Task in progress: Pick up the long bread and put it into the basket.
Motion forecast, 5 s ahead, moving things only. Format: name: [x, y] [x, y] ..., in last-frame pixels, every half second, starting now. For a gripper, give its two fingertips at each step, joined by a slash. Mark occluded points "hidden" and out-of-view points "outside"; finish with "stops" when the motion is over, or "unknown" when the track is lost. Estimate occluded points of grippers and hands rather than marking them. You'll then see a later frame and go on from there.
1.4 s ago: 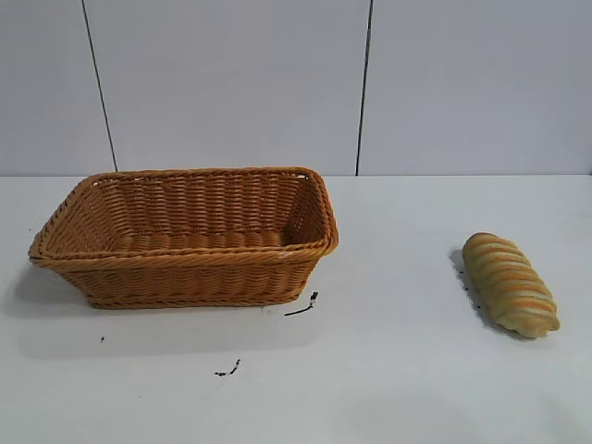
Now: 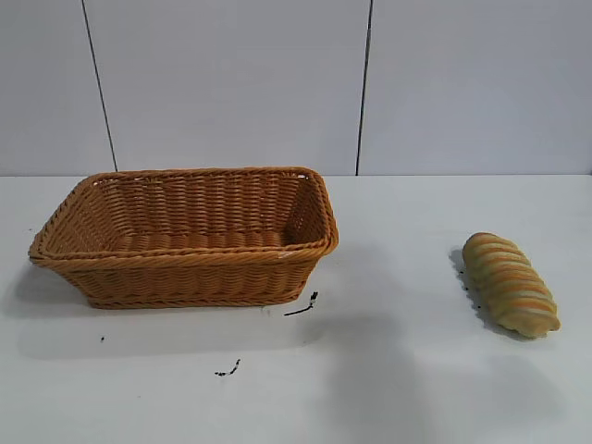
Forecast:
long ridged bread: [510, 284] [510, 284] [510, 284] [510, 284] [510, 284] [510, 284] [509, 285] [466, 252] [396, 196] [325, 140] [234, 136]
black robot gripper: outside [509, 214]/[590, 210] [486, 235]/[574, 232] [466, 260]/[554, 257] [460, 276]/[544, 273] [459, 282]/[539, 279] [477, 286]/[529, 279] [444, 255]/[482, 245] [375, 201]/[409, 189] [307, 147]/[336, 132] [219, 154]/[242, 140]

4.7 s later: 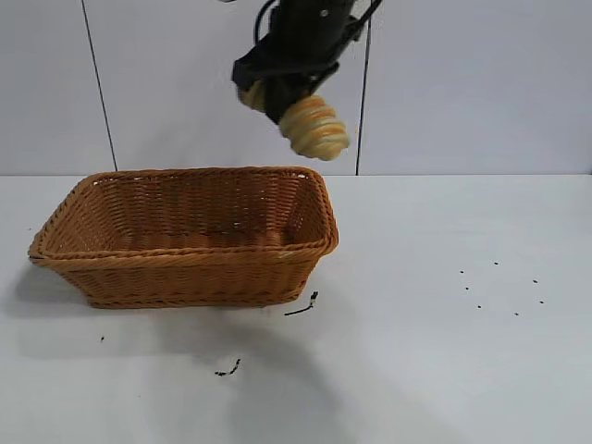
long ridged bread: [294, 116] [187, 152] [187, 204] [173, 234] [168, 242] stops
black robot gripper: [277, 123]/[303, 107] [174, 178]/[193, 166] [179, 233]/[195, 218] [163, 220]/[192, 208] [179, 133]/[246, 118] [262, 96]/[342, 83] [362, 81]/[443, 74] [461, 67]/[544, 65] outside outside outside

